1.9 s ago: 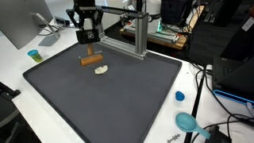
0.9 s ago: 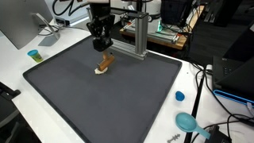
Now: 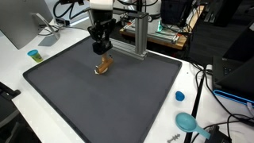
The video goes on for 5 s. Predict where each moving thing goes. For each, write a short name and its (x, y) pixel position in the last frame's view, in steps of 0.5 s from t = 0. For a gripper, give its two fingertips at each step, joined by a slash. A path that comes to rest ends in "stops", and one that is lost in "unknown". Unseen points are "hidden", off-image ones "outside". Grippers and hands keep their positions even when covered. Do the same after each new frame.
wooden roller with black grip block: (104, 58) (102, 59) (104, 62) (103, 63) (100, 62) (97, 59) (98, 60) (95, 58) (96, 59) (95, 59) (94, 56)
gripper: (100, 46)/(107, 42) (99, 48)/(105, 44) (102, 53)/(108, 48) (100, 54)/(106, 50) (95, 53)/(102, 49) (90, 49)/(97, 44) (92, 49)/(99, 45) (88, 48)/(95, 44) (90, 48)/(97, 45) (90, 49)/(97, 45) (91, 51)/(97, 47)

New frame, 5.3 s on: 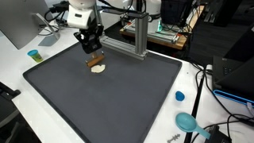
wooden roller with black grip block: (94, 54) (96, 46) (92, 47) (86, 53) (85, 51) (85, 50) (88, 53) (91, 57) (92, 59) stops
gripper: (88, 46)/(95, 43) (87, 32)/(96, 29) (85, 38)/(94, 36) (79, 42)/(88, 43) (83, 46)/(92, 46) (75, 39)/(84, 39) (78, 43)/(87, 43) (81, 48)/(90, 47) (83, 50)/(92, 50) stops

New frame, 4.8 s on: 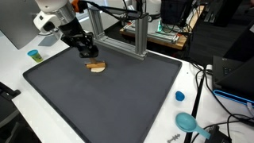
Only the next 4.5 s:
wooden roller with black grip block: (93, 58) (93, 58) (91, 53) (88, 43) (96, 32) (101, 28) (107, 23) (116, 14) (122, 17) (126, 18)
gripper: (82, 51)/(91, 51) (83, 51)/(90, 51) (83, 49)/(90, 50) (76, 20)/(84, 22) (89, 10)/(96, 11) (99, 14)/(105, 15) (101, 2)/(108, 3) outside (116, 1)/(123, 2) (121, 2)/(127, 3)

